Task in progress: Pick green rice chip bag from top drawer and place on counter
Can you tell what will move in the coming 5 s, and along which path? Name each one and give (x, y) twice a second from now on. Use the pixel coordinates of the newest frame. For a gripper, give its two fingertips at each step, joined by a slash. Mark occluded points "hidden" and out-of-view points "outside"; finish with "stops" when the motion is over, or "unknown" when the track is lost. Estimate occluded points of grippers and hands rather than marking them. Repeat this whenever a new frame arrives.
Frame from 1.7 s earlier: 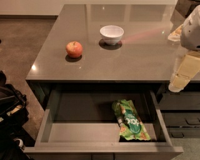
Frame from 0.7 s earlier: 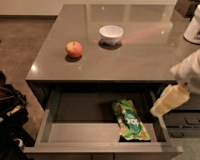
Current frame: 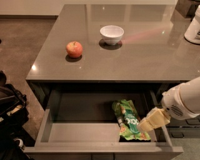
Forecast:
green rice chip bag: (130, 121) (130, 121) (130, 121) (130, 121) (130, 121) (130, 121) (130, 121) (130, 121) (130, 121) (128, 120) (126, 121)
robot gripper with tan fingers: (139, 128)/(164, 95) (133, 131)/(160, 101) (120, 131)/(150, 105) (110, 130)/(141, 108) (109, 129)/(141, 108) (111, 128)/(142, 109) (111, 128)/(142, 111) (111, 130)/(142, 114) (110, 131)/(140, 116) (116, 129)/(136, 120) (119, 128)/(133, 121)

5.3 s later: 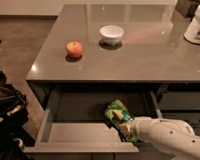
green rice chip bag: (125, 121) (125, 121) (126, 121) (125, 119) (131, 107) (143, 88) (159, 62) (151, 47) (136, 45) (128, 47) (127, 53)
robot gripper with tan fingers: (120, 128)/(131, 122) (121, 127)/(130, 122) (122, 127)/(131, 122) (122, 125)/(130, 120) (130, 108)/(137, 103) (142, 84)/(149, 79) (156, 57)/(162, 52) (147, 42)/(153, 38) (134, 40)/(139, 36) (126, 42)/(132, 38) (124, 43)/(137, 35)

